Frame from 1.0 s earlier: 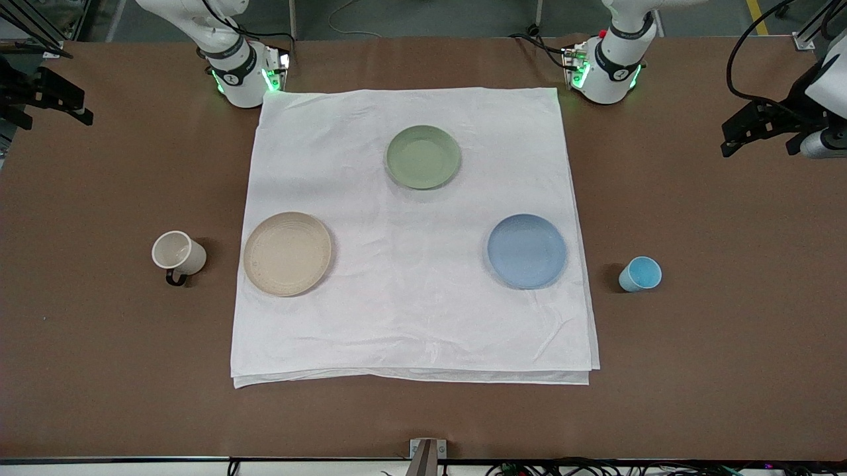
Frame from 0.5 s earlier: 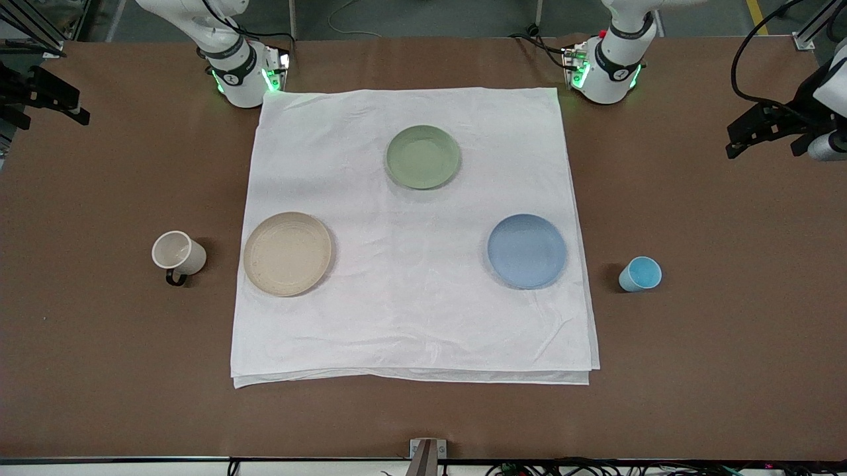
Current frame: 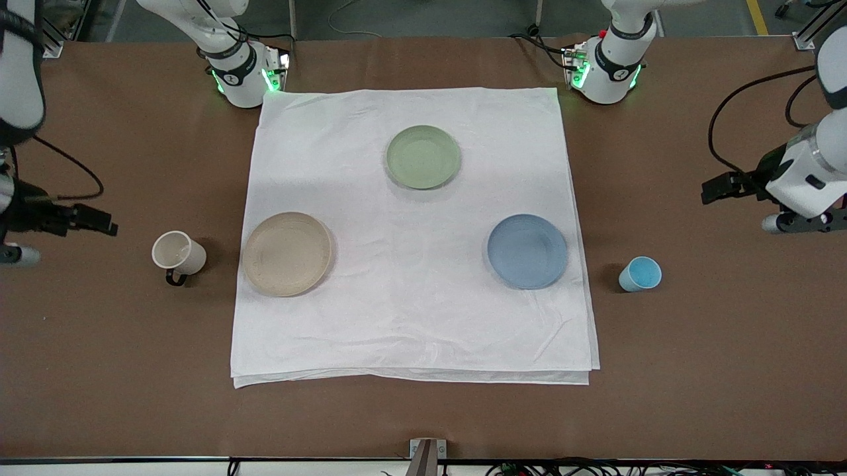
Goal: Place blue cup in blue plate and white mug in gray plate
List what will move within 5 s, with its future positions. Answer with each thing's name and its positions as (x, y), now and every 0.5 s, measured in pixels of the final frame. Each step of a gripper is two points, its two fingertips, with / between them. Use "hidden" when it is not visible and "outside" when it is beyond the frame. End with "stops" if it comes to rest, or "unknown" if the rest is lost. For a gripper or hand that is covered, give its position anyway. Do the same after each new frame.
white mug with black handle: (179, 255) (179, 255) (179, 255) (193, 246) (260, 229) (277, 232) stops
blue cup: (641, 274) (641, 274) (641, 274) (639, 274) (609, 269) (548, 249) (533, 249) stops
robot's left gripper: (704, 201)/(754, 198) (668, 239)/(707, 235) (653, 266)/(680, 263) (649, 274)/(661, 272) (620, 269)/(621, 269) (556, 247)/(557, 246) (543, 250)/(552, 247) (583, 254)/(623, 244) (696, 222)/(750, 217) (717, 159)/(777, 155) (708, 142)/(766, 140)
robot's right gripper: (69, 232)/(115, 232) (126, 282)/(162, 285) (159, 273)/(183, 275) (181, 267)/(188, 268) (253, 247)/(260, 249) (266, 249)/(273, 251) (245, 246)/(274, 252) (111, 241)/(154, 240) (32, 205)/(84, 207) (41, 181)/(93, 182) (33, 148)/(88, 147)

